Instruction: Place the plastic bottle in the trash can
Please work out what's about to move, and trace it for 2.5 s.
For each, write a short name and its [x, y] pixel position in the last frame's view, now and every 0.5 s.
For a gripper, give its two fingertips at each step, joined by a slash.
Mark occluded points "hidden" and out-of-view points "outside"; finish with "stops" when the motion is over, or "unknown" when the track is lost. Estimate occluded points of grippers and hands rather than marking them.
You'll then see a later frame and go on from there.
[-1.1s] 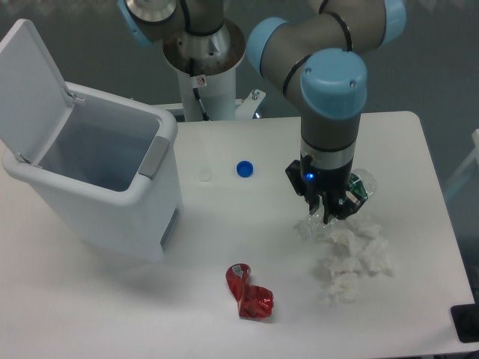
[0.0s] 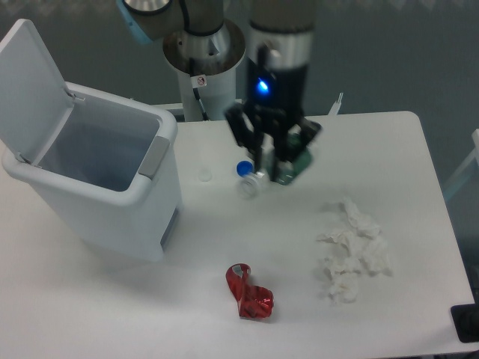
clear plastic bottle with green label: [283, 166] [167, 140] [84, 120] [101, 151] [117, 175] [118, 177]
gripper: [277, 175]/[261, 171] [165, 143]/[147, 138] [75, 122]/[51, 112] [91, 121]/[33, 94] [131, 130]/[81, 107] [311, 164]/[265, 148]

